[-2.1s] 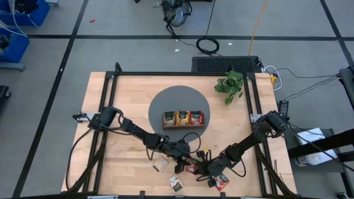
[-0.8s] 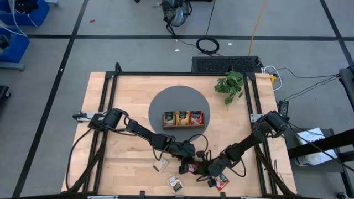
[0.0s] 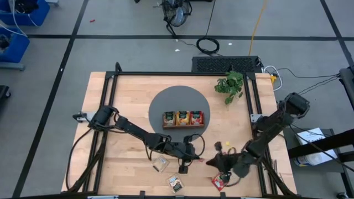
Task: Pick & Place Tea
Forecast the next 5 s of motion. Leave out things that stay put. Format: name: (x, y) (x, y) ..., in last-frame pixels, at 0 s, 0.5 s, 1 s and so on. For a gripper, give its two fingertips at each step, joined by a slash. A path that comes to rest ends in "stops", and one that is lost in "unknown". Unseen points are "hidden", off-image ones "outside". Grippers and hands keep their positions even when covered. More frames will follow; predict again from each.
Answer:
red tea packet: (197, 160) (198, 161) (199, 155) (199, 154) (200, 152) (200, 151) (199, 138) (196, 121) (199, 119) stops
robot's left gripper: (199, 159)/(199, 160) (198, 161)/(198, 162) (199, 156)/(199, 156) (199, 154)/(199, 154) (201, 152)/(201, 152) (201, 152)/(201, 153) (190, 147)/(191, 154) (187, 151)/(187, 158) (187, 149)/(188, 156) stops
robot's right gripper: (206, 165)/(206, 165) (209, 151)/(209, 151) (206, 156)/(205, 152) (205, 156)/(204, 151) (202, 153)/(202, 148) (201, 151)/(201, 150) (199, 139)/(199, 139) (197, 120)/(197, 120) (200, 118)/(200, 118) stops

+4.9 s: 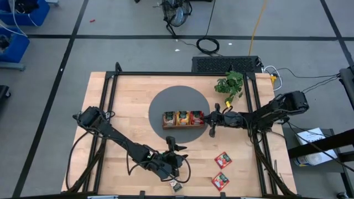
robot's right gripper: (199, 117)/(199, 117) (200, 118)/(200, 118) (199, 119)/(199, 119) (197, 119)/(197, 119) (198, 117)/(200, 112) (197, 117)/(199, 112) (197, 116)/(199, 111) (197, 116)/(199, 111) (198, 115)/(200, 110) (197, 116)/(199, 111) (197, 116)/(197, 115)

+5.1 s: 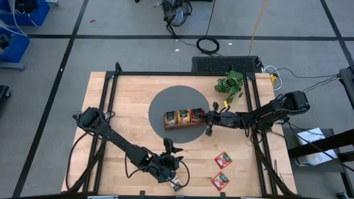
robot's left gripper: (184, 149)/(184, 156) (183, 150)/(184, 157) (184, 150)/(184, 157) (184, 150)/(184, 158) (184, 149)/(184, 156) (184, 150)/(184, 157) (181, 154)/(181, 161) (185, 154)/(184, 161) (186, 154)/(185, 161) (188, 157)/(187, 164) (176, 160)/(175, 168)
robot's right gripper: (197, 116)/(197, 115) (199, 113)/(199, 113) (197, 114)/(199, 111) (197, 110)/(200, 105) (198, 111)/(200, 108) (196, 112)/(198, 107) (206, 147)/(205, 143) (208, 152)/(208, 150) (210, 159)/(210, 159) stops

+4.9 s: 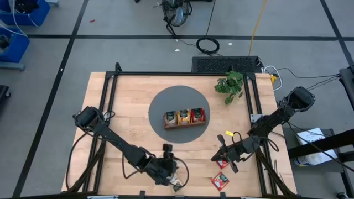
pale yellow tea packet: hidden (160, 164) (167, 162) (174, 160) (181, 158) stops
robot's left gripper: (182, 159)/(181, 167) (159, 166)/(160, 173) (157, 163)/(159, 170) (172, 164)/(172, 171) (179, 162)/(178, 169) (178, 166)/(176, 173) (178, 165)/(176, 172) (177, 165)/(176, 172) (164, 157)/(164, 163) (162, 159)/(162, 166) (171, 156)/(170, 163)
robot's right gripper: (211, 161)/(211, 160) (211, 160)/(211, 160) (211, 160)/(211, 160) (211, 160)/(211, 160) (211, 160)/(211, 160) (209, 156)/(209, 156) (209, 156)/(209, 156) (209, 156)/(209, 156) (209, 157)/(209, 157) (196, 161)/(196, 161) (196, 161)/(196, 161)

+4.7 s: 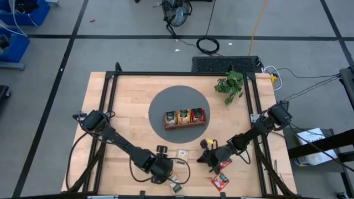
pale yellow tea packet: (182, 156) (182, 156) (183, 156) (184, 155) (186, 154) (189, 152) (189, 152) (189, 152) (189, 153) (189, 154) hidden
robot's left gripper: (167, 161)/(166, 168) (173, 156)/(172, 163) (175, 156)/(174, 163) (179, 156)/(178, 162) (182, 157)/(180, 163) (181, 149)/(178, 154) (183, 150)/(179, 155) (186, 152)/(183, 157) (184, 153)/(181, 159) (184, 155)/(182, 161) (185, 157)/(182, 164)
robot's right gripper: (196, 162)/(196, 162) (194, 158)/(194, 158) (194, 155)/(192, 152) (197, 156)/(194, 153) (195, 151)/(194, 146) (200, 159)/(199, 155) (195, 155)/(194, 151) (194, 155)/(194, 152) (196, 158)/(195, 153) (194, 154)/(194, 154) (197, 153)/(197, 153)

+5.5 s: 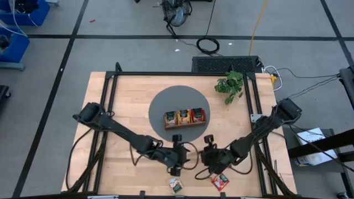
robot's left gripper: (191, 151)/(190, 159) (190, 146)/(190, 153) (189, 149)/(189, 152) (191, 151)/(191, 152) (196, 150)/(196, 151) (197, 148)/(197, 149) (196, 148)/(196, 149) (195, 145)/(195, 153) (195, 150)/(195, 152) stops
robot's right gripper: (198, 152)/(198, 152) (194, 150)/(194, 150) (193, 150)/(193, 150) (197, 154)/(197, 148) (205, 157)/(205, 150) (201, 150)/(200, 145) (201, 148)/(201, 148) (201, 149)/(201, 149) (200, 150)/(200, 150) (200, 154)/(200, 152) (200, 151)/(199, 144)

